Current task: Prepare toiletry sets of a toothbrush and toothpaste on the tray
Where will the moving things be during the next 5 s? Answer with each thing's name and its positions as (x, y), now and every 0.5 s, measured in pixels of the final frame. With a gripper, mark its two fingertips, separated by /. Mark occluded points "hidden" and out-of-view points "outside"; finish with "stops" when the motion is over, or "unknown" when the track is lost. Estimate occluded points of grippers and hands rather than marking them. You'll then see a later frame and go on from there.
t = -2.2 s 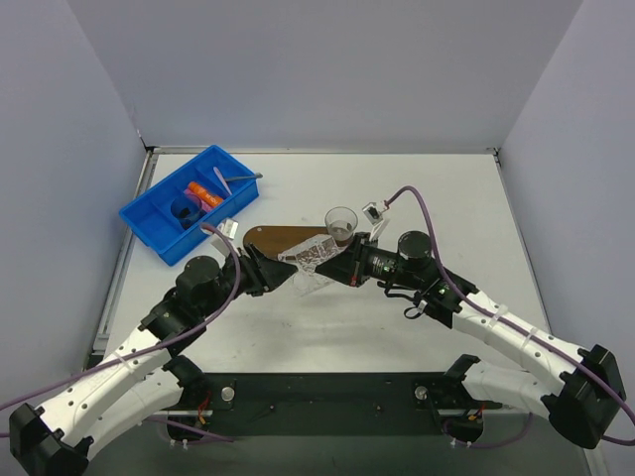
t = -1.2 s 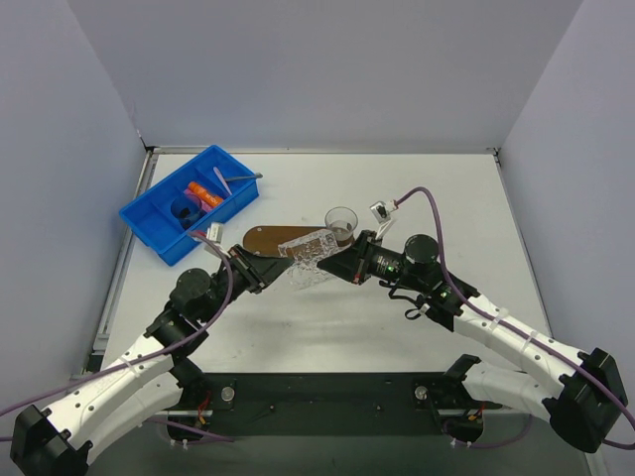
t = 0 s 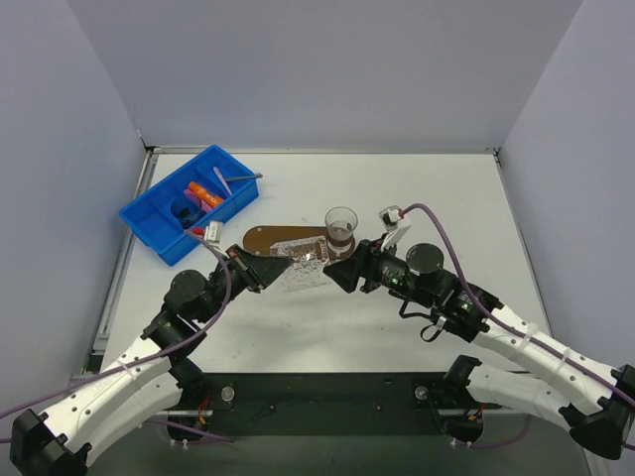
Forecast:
clear textured holder: (301, 264) (300, 269) (299, 270) (298, 270) (299, 268) (302, 260) (301, 250) (301, 240) (303, 237) (306, 234) (306, 232)
robot's left gripper: (291, 257)/(291, 257) (293, 264)/(293, 264) (293, 265)/(293, 265) (293, 265)/(293, 265) (292, 267)/(300, 266) (256, 257)/(277, 258) (188, 240)/(216, 235) stops
robot's right gripper: (325, 268)/(340, 262) (304, 279)/(316, 274) (302, 282)/(313, 278) (298, 281)/(305, 279) (303, 276)/(308, 275) (309, 268)/(315, 267) (302, 255)/(308, 255) (297, 246)/(303, 246) (299, 244)/(304, 244) (302, 237)/(308, 237) (304, 235)/(310, 235)

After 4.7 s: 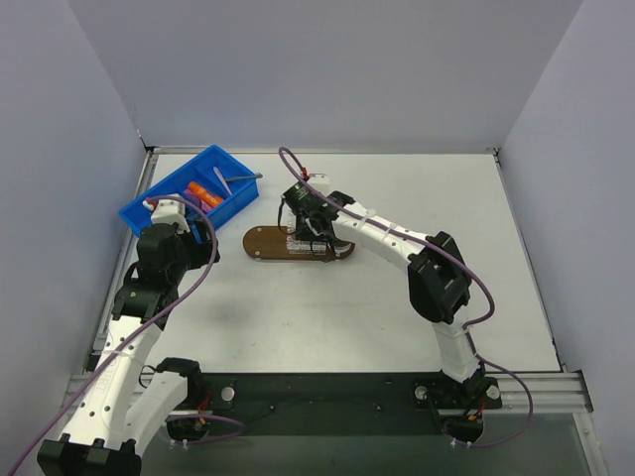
robot's left gripper: (187, 244)/(215, 239) (187, 244)/(215, 239) (187, 244)/(215, 239) (187, 244)/(215, 239) (187, 244)/(215, 239) (186, 244)/(214, 239) (170, 242)/(198, 234) (144, 222)/(166, 208) (163, 222)/(178, 213) (176, 215)/(177, 215) (171, 213)/(171, 213)
robot's right gripper: (304, 236)/(309, 237) (304, 235)/(310, 235) (301, 234)/(309, 234) (298, 233)/(312, 234) (298, 233)/(312, 233) (296, 224)/(311, 225) (313, 218)/(328, 217) (348, 241)/(362, 239) (345, 247)/(358, 245) (341, 253)/(352, 251) (339, 256)/(350, 255)

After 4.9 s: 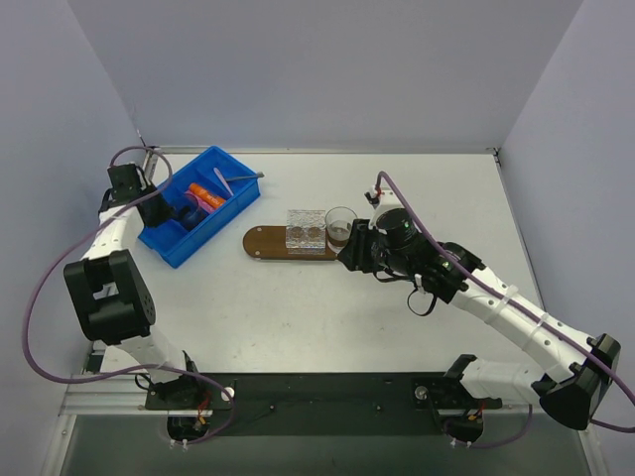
dark tinted cup: (187, 211) (181, 200) (216, 202) (255, 216) (261, 222) (261, 222) (261, 221) (264, 221) (270, 228) (271, 231) (276, 238)
robot's left gripper: (173, 214)/(173, 214) (163, 202)/(163, 202) (205, 200)/(205, 200) (245, 208)/(245, 208) (250, 219)/(250, 219) (249, 222)/(249, 222) (246, 220)/(246, 220) (251, 221)/(251, 221) (256, 217)/(269, 217) (254, 204)/(277, 207) (256, 214)/(278, 219)
robot's right gripper: (339, 255)/(350, 254) (333, 255)/(349, 253) (326, 248)/(344, 246) (318, 248)/(336, 244) (294, 228)/(310, 227) (268, 222)/(282, 222) (268, 229)/(279, 229) (275, 228)/(281, 228) (283, 230)/(286, 230) (281, 232)/(284, 232) (289, 236)/(292, 235)

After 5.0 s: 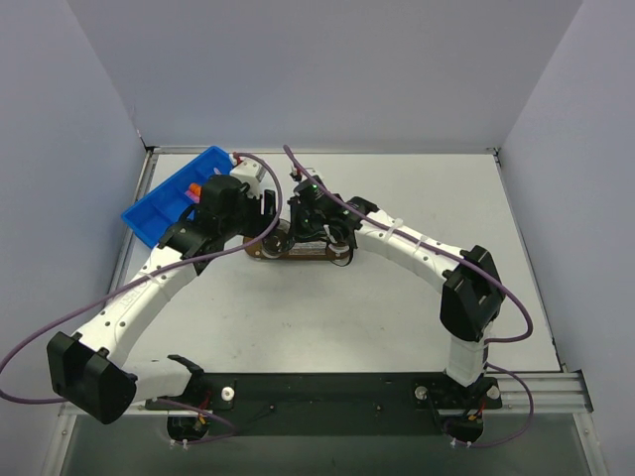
dark tinted cup: (276, 238) (276, 238) (274, 236) (272, 235) (259, 234) (261, 235) (265, 229) stops
robot's left gripper: (256, 215)/(278, 220) (259, 230)/(276, 234) (262, 230)/(262, 230) (260, 229)/(260, 229) (240, 231)/(240, 231) (250, 234)/(250, 234) (253, 225)/(253, 225) (254, 225)/(254, 225) (254, 225)/(254, 225) (254, 224)/(255, 224) (251, 222)/(258, 220)
robot's right gripper: (289, 236)/(293, 235) (290, 235)/(293, 235) (287, 233)/(290, 232) (284, 230)/(292, 229) (295, 215)/(314, 213) (351, 231)/(371, 231) (364, 239)/(384, 239) (366, 243)/(386, 244) stops

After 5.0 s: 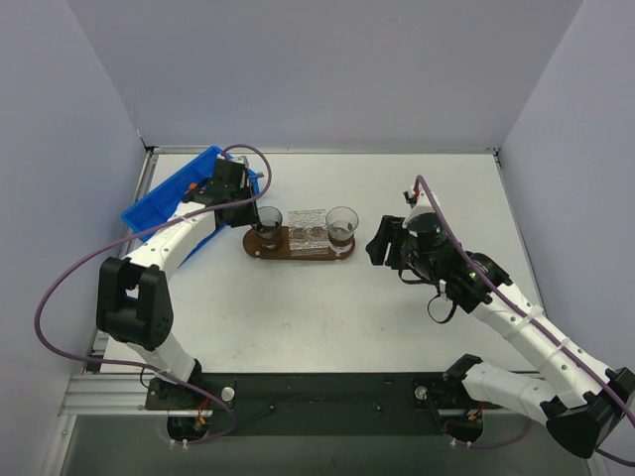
robot's left gripper: (251, 221)/(259, 220) (239, 202)/(258, 199) (204, 194)/(224, 188) (189, 185)/(203, 179) (196, 185)/(205, 181) (197, 195)/(205, 191) (197, 200)/(205, 196) (197, 199)/(203, 197) (199, 197)/(199, 197) (196, 191)/(198, 190) (192, 195)/(201, 189)
robot's right gripper: (369, 247)/(390, 247) (375, 247)/(397, 247) (384, 250)/(407, 250) (391, 251)/(414, 250) (386, 255)/(408, 252) (382, 265)/(403, 263) (379, 264)/(400, 262) (377, 264)/(398, 263) (377, 266)/(398, 264) (378, 266)/(399, 264) (381, 262)/(402, 261)

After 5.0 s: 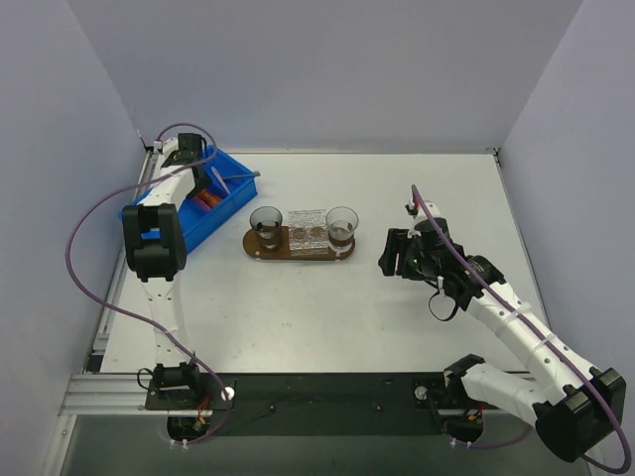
orange toothpaste tube: (204, 194) (203, 194) (203, 194) (201, 194) (199, 183) (249, 215) (288, 257) (286, 258) (286, 260) (290, 261) (320, 270)
robot's left gripper: (192, 195)/(201, 189) (194, 194)/(204, 187) (199, 192)/(199, 192) (192, 183)/(192, 183) (184, 161)/(184, 161) (248, 202)/(248, 202) (285, 241)/(285, 241) (282, 242)/(282, 242) (282, 245)/(282, 245) (283, 247)/(288, 243) (279, 247)/(302, 245)
robot's right gripper: (381, 262)/(402, 261) (380, 261)/(401, 260) (382, 260)/(403, 259) (383, 260)/(404, 260) (384, 256)/(405, 257) (330, 261)/(349, 259) (294, 278)/(311, 273) (290, 277)/(301, 274) (289, 280)/(301, 277) (293, 281)/(296, 280) (327, 291)/(330, 290)

